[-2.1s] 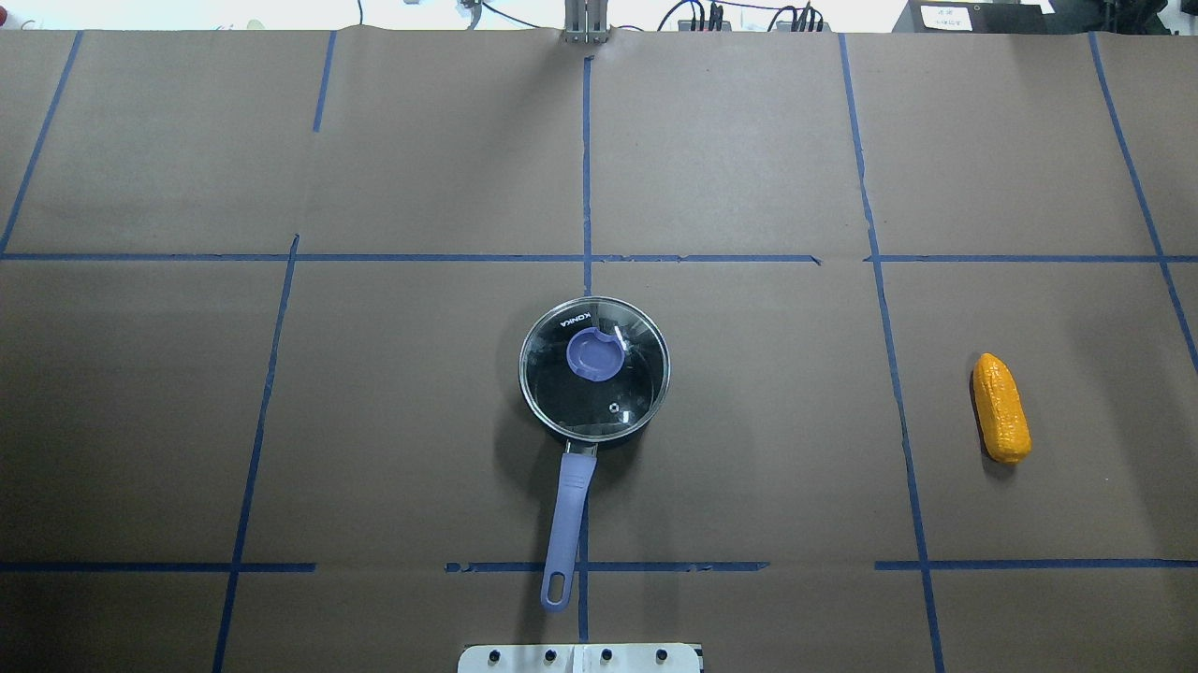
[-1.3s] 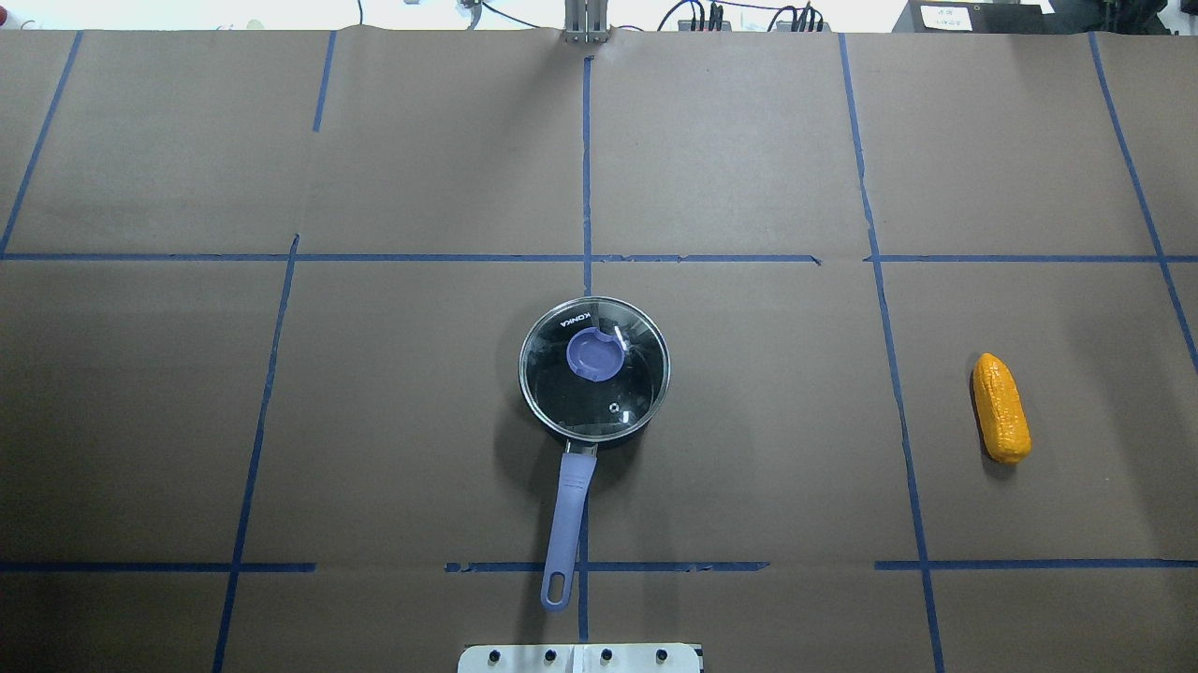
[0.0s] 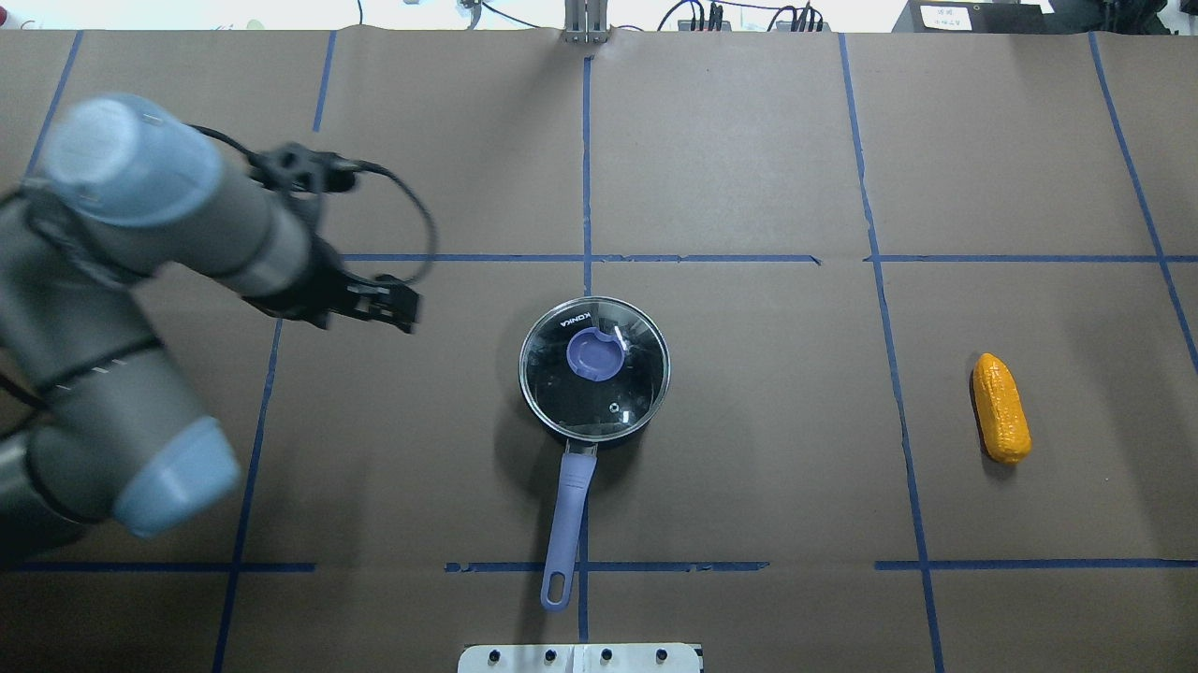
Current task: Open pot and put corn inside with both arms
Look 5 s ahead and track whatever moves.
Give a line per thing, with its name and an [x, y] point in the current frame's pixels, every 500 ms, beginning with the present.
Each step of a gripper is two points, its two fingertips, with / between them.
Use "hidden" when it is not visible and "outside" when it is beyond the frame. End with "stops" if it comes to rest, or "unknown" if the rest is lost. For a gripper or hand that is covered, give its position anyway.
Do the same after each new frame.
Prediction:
glass lid with blue knob: [593, 368] [593, 368] [593, 368] [593, 368] [584, 364] [570, 358] [539, 353] [418, 349] [397, 366] stops
robot's left gripper: [328, 318]/[403, 322] [504, 336]/[583, 330] [565, 346]/[643, 340] [566, 349]/[642, 342] [567, 355]/[625, 350] [569, 357]/[623, 352] [474, 321]/[529, 321] [370, 325]/[420, 333] [379, 350]/[425, 359] [359, 340]/[426, 354] [177, 278]/[244, 305]

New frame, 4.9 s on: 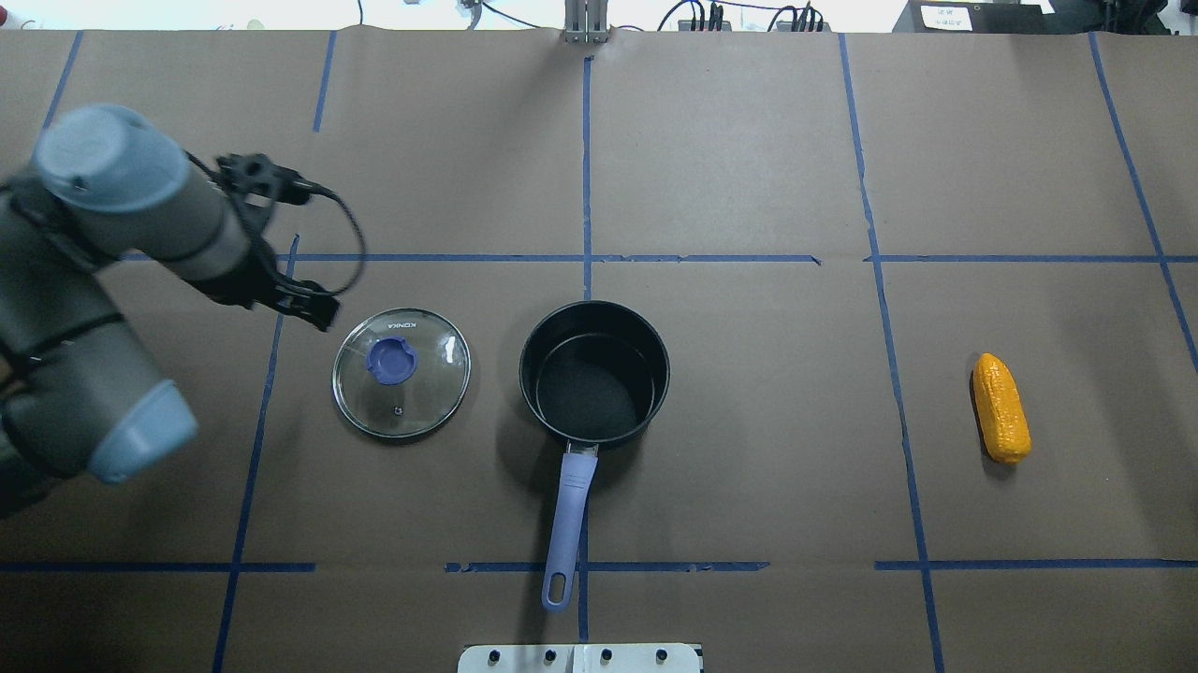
yellow corn cob: [1001, 408] [1001, 408] [1001, 408] [1001, 408] [1001, 408] [1001, 408] [1000, 407] [965, 392] [815, 382] [666, 371] [600, 375]
robot's left gripper: [248, 300]/[315, 322] outside outside outside stops
robot's right gripper: outside outside outside [1050, 323]/[1118, 321] [981, 377]/[1048, 371] [979, 401]/[1036, 394] [980, 410]/[1007, 406] [929, 382]/[956, 378] [730, 317]/[760, 316] [582, 333]/[614, 333] [584, 368]/[618, 366]

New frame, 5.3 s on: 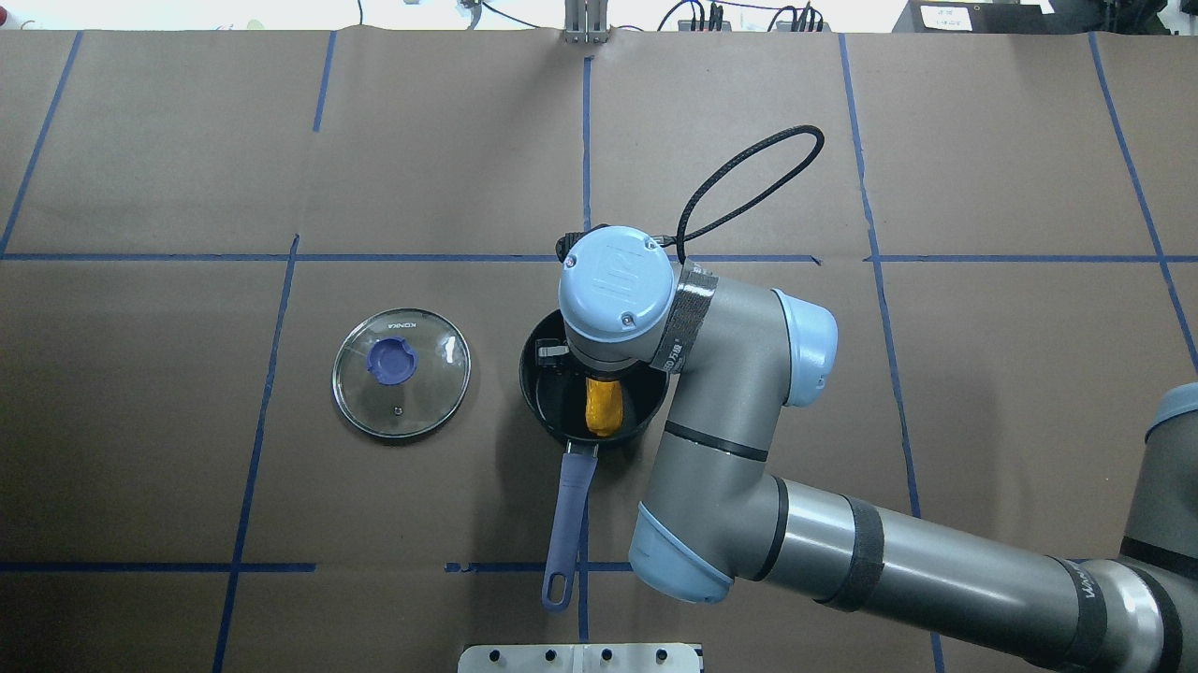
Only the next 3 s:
robot's right gripper: [576, 365]/[627, 363] [617, 284]/[693, 282] [906, 189]/[974, 171] outside outside stops

